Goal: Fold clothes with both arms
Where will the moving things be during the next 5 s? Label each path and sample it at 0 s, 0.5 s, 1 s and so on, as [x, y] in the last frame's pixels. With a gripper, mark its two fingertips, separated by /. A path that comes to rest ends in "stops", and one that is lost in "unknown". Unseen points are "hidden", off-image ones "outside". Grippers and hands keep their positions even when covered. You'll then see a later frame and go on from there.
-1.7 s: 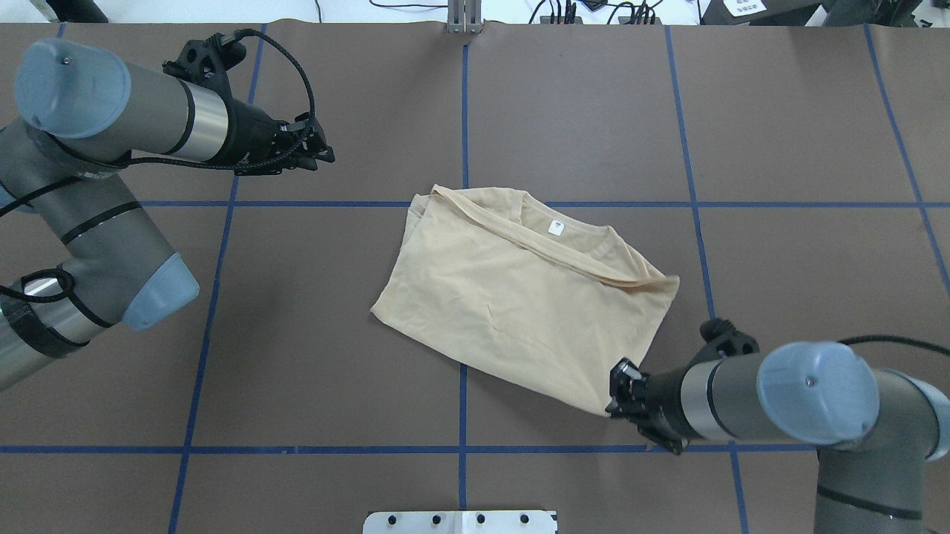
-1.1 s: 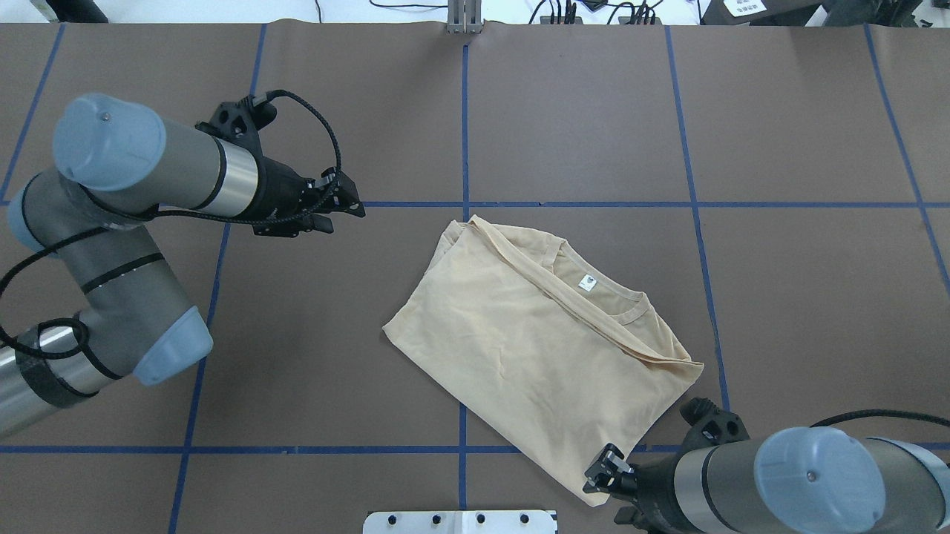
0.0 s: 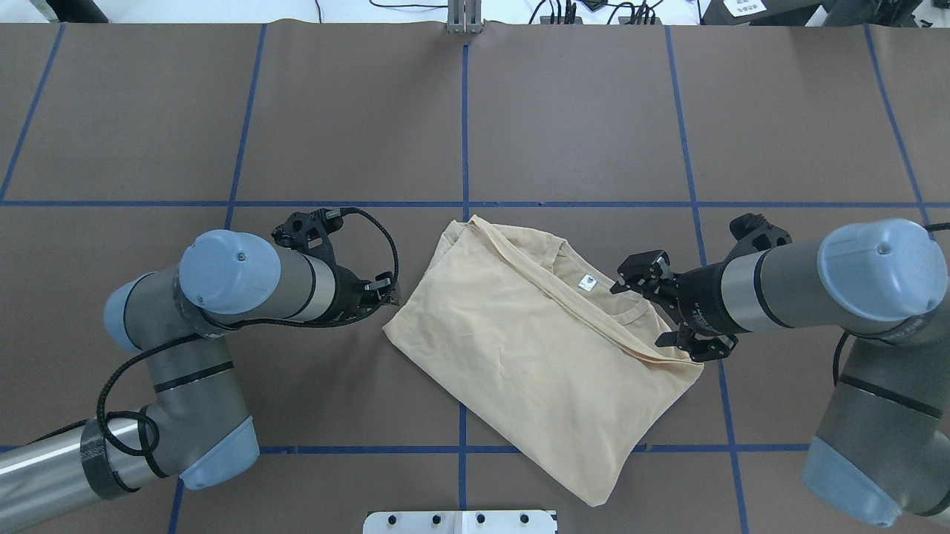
beige t-shirt: [543, 352] [543, 352] [543, 352] [543, 352] [543, 352] [543, 352] [538, 347] [501, 325] [460, 284] [452, 275] [451, 274]
robot's left gripper: [366, 311]/[394, 302] [368, 319]/[393, 311] [378, 320]/[400, 313] [378, 321]/[400, 314] [376, 323]/[398, 316] [382, 321]/[392, 318] [382, 307]/[382, 307] [358, 241]/[358, 241] [366, 154]/[366, 153] [342, 109]/[365, 103] [314, 120]/[338, 114]
robot's right gripper: [619, 282]/[661, 328] [623, 272]/[665, 317] [625, 272]/[666, 316] [625, 273]/[666, 317] [626, 274]/[667, 317] [627, 274]/[668, 317] [626, 274]/[667, 316] [623, 271]/[664, 314] [611, 258]/[651, 301] [576, 246]/[615, 289] [522, 302]/[561, 342]

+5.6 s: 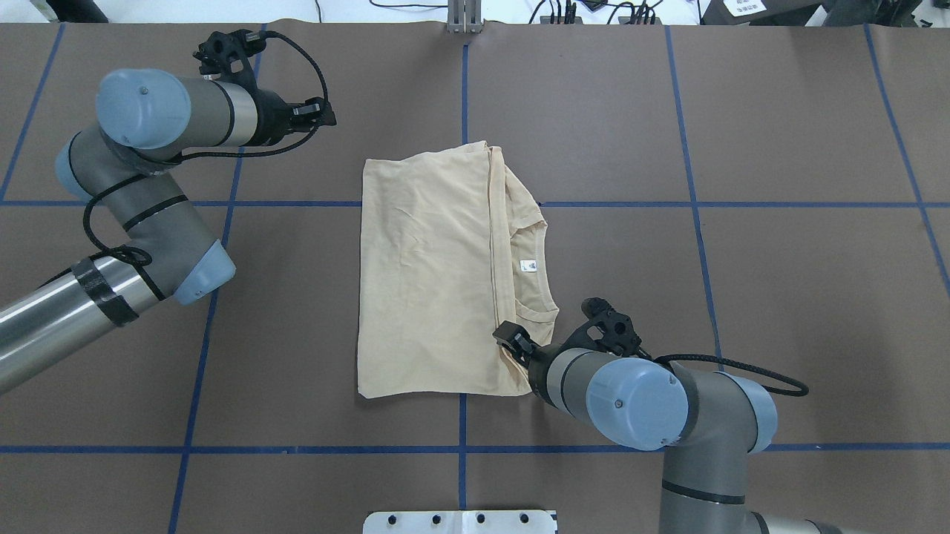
beige t-shirt: [451, 274] [451, 274] [451, 274] [451, 274] [451, 274] [453, 277] [457, 286] [462, 295] stops
robot's left gripper: [311, 125]/[335, 119] [313, 128]/[337, 121] [313, 128]/[338, 122] [313, 129]/[338, 122] [318, 131]/[342, 124] [323, 214]/[344, 201] [343, 337]/[362, 318] [355, 403]/[376, 385] [365, 435]/[386, 417] stops
robot's right gripper: [504, 340]/[543, 380] [512, 349]/[548, 386] [510, 360]/[543, 393] [517, 372]/[528, 383] [523, 374]/[525, 375] [534, 392]/[535, 394] [542, 407]/[543, 409] stops

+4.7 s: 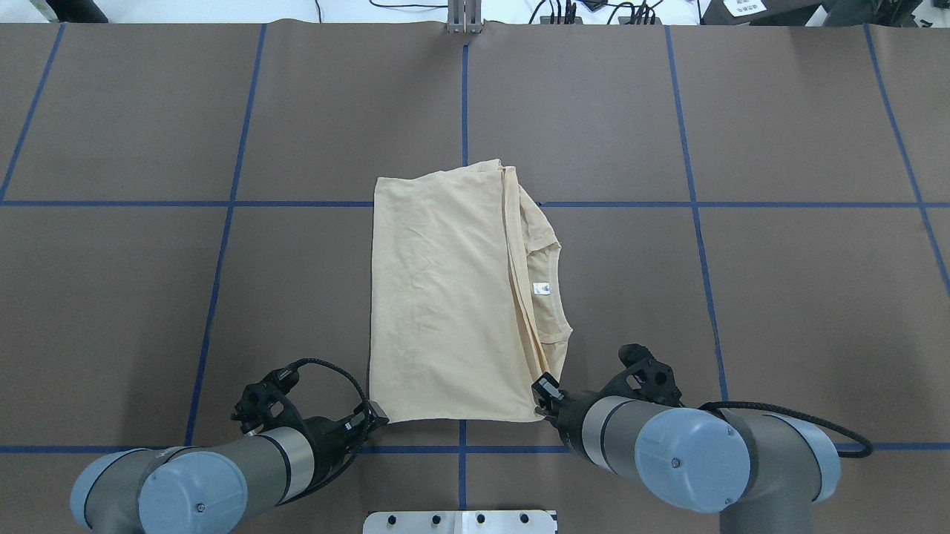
beige t-shirt: [463, 297] [463, 297] [463, 297] [463, 297] [463, 297] [465, 295] [467, 291] [469, 285] [467, 275] [466, 265] [465, 258]
robot's left gripper: [366, 431]/[385, 415] [367, 428]/[385, 413] [372, 425]/[387, 412] [373, 422]/[386, 411] [381, 417]/[381, 416] [390, 418]/[391, 417] [390, 382]/[391, 381] [392, 289]/[393, 289] [388, 226]/[389, 225] [380, 205]/[381, 204] [353, 164]/[366, 154]
robot's right gripper: [543, 407]/[544, 408] [543, 407]/[544, 408] [543, 407]/[544, 408] [543, 407]/[544, 408] [542, 407]/[543, 408] [552, 416]/[553, 417] [562, 368]/[563, 370] [537, 257]/[538, 259] [527, 216]/[528, 217] [528, 200]/[529, 202] [527, 143]/[540, 162]

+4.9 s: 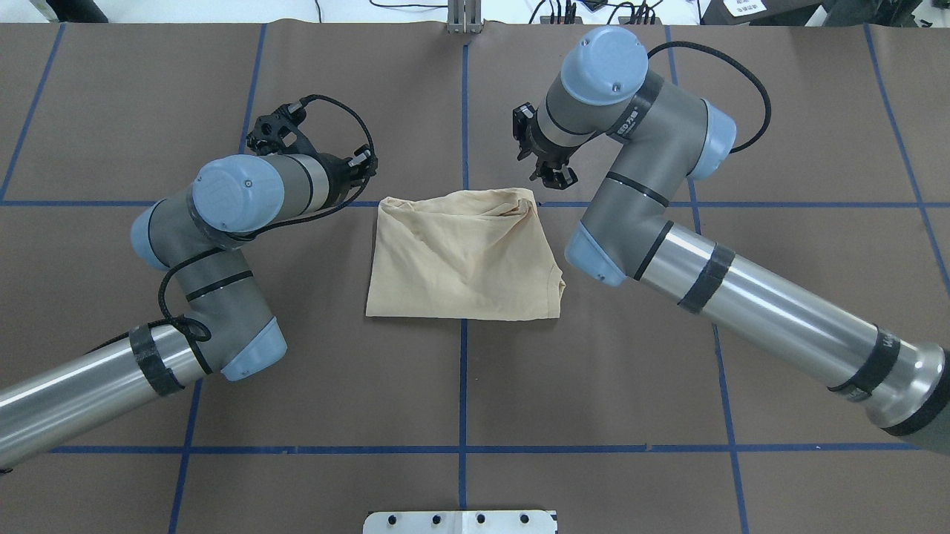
robot's left gripper: [362, 174]/[369, 168] [346, 154]/[362, 144] [287, 149]/[305, 145] [85, 111]/[105, 116] outside outside outside outside outside outside outside
robot's right gripper: [525, 159]/[535, 175] [526, 116]/[552, 154] [621, 108]/[664, 144] [818, 104]/[870, 127] outside outside outside outside outside outside outside

